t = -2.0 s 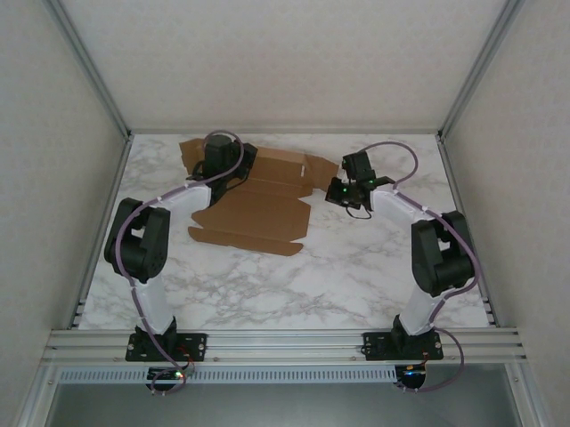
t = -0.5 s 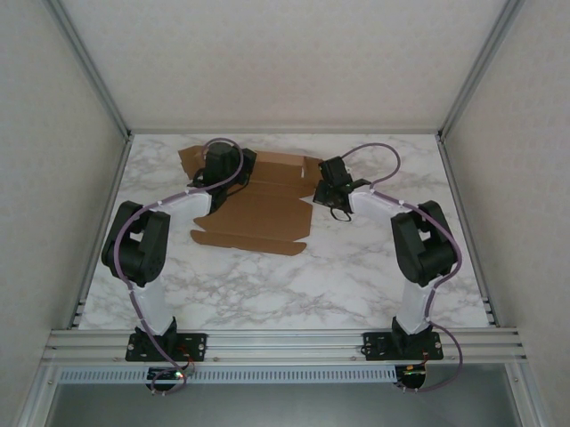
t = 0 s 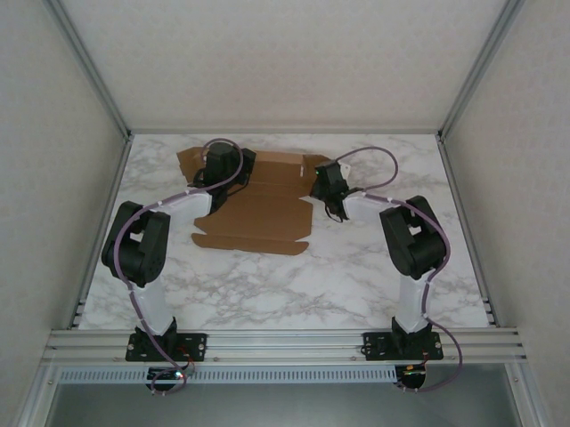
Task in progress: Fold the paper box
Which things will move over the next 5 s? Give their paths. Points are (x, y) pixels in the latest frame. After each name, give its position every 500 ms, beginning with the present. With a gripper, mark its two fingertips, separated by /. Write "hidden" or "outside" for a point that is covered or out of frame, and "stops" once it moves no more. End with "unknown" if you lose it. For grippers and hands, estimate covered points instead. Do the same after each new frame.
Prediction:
robot's right gripper: (324, 187)/(324, 187) (331, 201)/(331, 201) (324, 193)/(324, 193) (314, 183)/(314, 184) (303, 185)/(303, 186) (345, 167)/(347, 167) (336, 158)/(336, 158) (318, 182)/(318, 182) (313, 178)/(315, 178) (332, 152)/(333, 151) (331, 167)/(333, 165)

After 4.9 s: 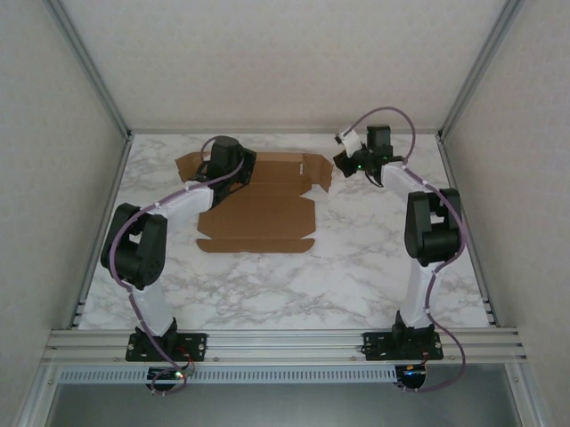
robot's right gripper: (335, 157)/(337, 156) (318, 174)/(321, 170) (308, 181)/(311, 177) (296, 187)/(299, 181) (294, 180)/(299, 174) (291, 180)/(298, 174) (292, 176)/(299, 172) (294, 170)/(297, 169) (295, 166)/(297, 166) (296, 183)/(318, 177) (299, 148)/(316, 148)

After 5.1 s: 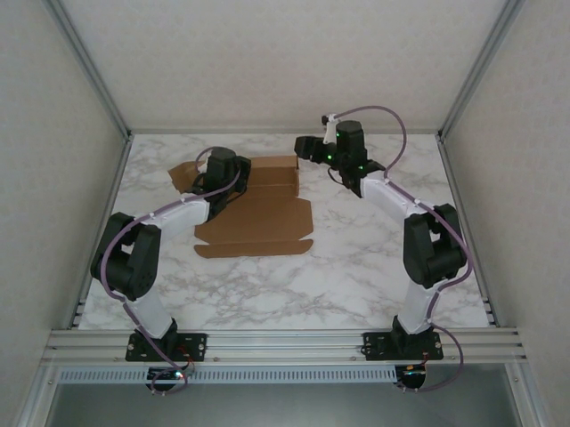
brown cardboard box: (247, 206) (247, 206) (247, 206) (248, 207) (248, 207) (248, 207) (248, 206) (248, 204) (250, 204) (263, 203) (273, 203)
robot's left gripper: (247, 164)/(247, 163) (247, 164)/(247, 164) (247, 164)/(247, 164) (248, 174)/(248, 168) (248, 173)/(248, 168) (248, 169)/(248, 165) (248, 167)/(248, 164) (247, 166)/(247, 163) (246, 165)/(247, 162) (268, 167)/(268, 162) (277, 166)/(278, 161)
robot's right gripper: (297, 142)/(313, 143) (296, 160)/(310, 162) (296, 162)/(306, 162) (297, 165)/(308, 165) (301, 170)/(314, 171) (290, 189)/(305, 183) (295, 181)/(306, 177) (297, 173)/(298, 172) (295, 188)/(316, 182) (312, 165)/(332, 165) (329, 171)/(345, 171)

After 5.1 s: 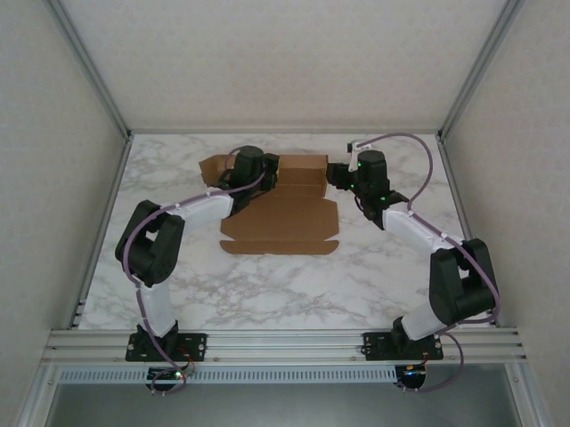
brown cardboard box: (275, 203) (276, 203) (278, 202) (279, 202) (278, 206) (274, 219) (272, 230) (272, 230) (271, 229) (269, 226) (268, 220)
robot's left gripper: (277, 165)/(278, 160) (278, 166)/(278, 161) (278, 166)/(278, 160) (272, 179)/(275, 158) (243, 173)/(256, 158) (205, 191)/(219, 176) (199, 193)/(212, 179) (209, 210)/(221, 196) (220, 204)/(226, 195) (222, 198)/(224, 193) (201, 194)/(207, 187)
robot's right gripper: (331, 166)/(347, 166) (323, 188)/(336, 182) (325, 172)/(328, 171) (327, 169)/(329, 169) (325, 172)/(326, 172) (314, 180)/(315, 180) (311, 187)/(312, 186) (311, 187)/(312, 186) (310, 187)/(311, 186) (310, 187)/(312, 186) (315, 185)/(316, 184)

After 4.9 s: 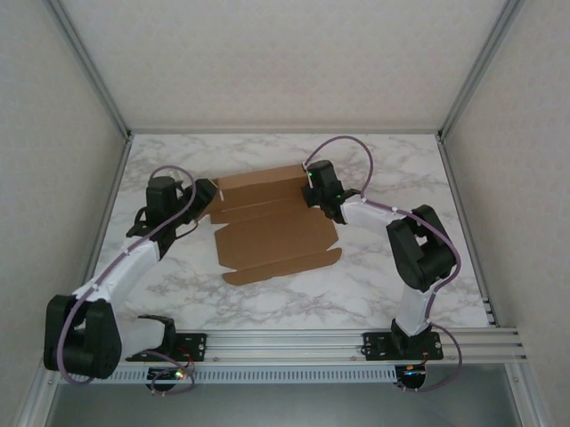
robot's left gripper: (205, 196)/(212, 186) (204, 216)/(208, 211) (209, 208)/(215, 201) (210, 208)/(217, 201) (221, 201)/(228, 193) (233, 200)/(239, 193) (216, 194)/(224, 186) (164, 189)/(178, 180) (151, 162)/(162, 156) (202, 167)/(202, 166) (217, 184)/(217, 184)

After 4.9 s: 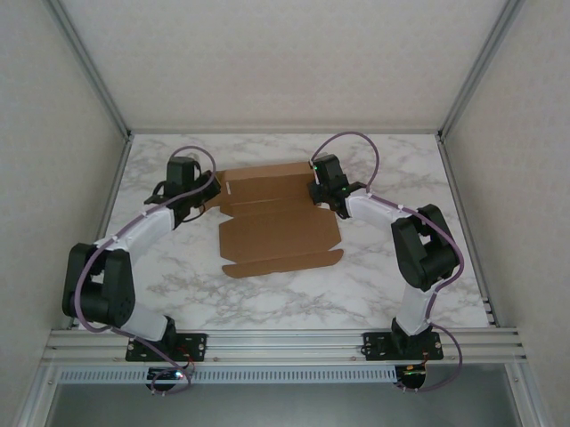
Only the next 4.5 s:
brown cardboard box: (273, 217) (273, 217) (273, 217) (273, 217) (277, 219) (281, 221) (286, 225) (285, 224) (283, 222) (281, 220)
robot's left gripper: (215, 183)/(215, 183) (225, 185)/(225, 185) (204, 171)/(204, 171) (175, 176)/(176, 174) (207, 180)/(210, 179) (220, 189)/(223, 187) (219, 200)/(226, 197) (214, 203)/(224, 200) (211, 203)/(223, 201) (213, 205)/(229, 203)

